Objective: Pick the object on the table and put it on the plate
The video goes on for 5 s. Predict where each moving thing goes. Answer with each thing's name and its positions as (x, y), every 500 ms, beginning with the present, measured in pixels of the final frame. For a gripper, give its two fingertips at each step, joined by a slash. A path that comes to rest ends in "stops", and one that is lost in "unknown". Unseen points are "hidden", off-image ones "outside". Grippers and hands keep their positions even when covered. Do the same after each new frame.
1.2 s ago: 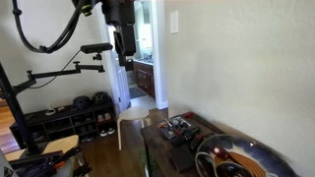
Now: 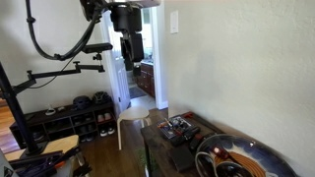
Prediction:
gripper: (138, 76)/(130, 71) (155, 90)/(145, 85) (164, 97)/(152, 91) (163, 100)/(151, 93) (172, 116)/(159, 108) (180, 123)/(166, 116) (181, 123)/(167, 115) (183, 130)/(169, 121) (185, 137)/(172, 128) (185, 143)/(172, 133) (183, 141)/(175, 136)

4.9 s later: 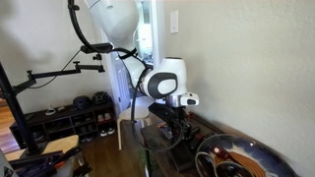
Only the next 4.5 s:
small black object: (178, 141) (178, 141) (178, 138) (182, 132) (192, 131) (201, 135) (208, 140) (213, 144) (217, 148) (220, 150)
gripper: (183, 142)/(175, 135) (182, 141)/(177, 137) (183, 138)/(178, 134) (185, 131)/(180, 127) (197, 130)/(190, 127) (205, 134)/(198, 130) (215, 140)/(208, 136) (224, 143)/(216, 139) (229, 141)/(219, 137) (230, 145)/(212, 136)

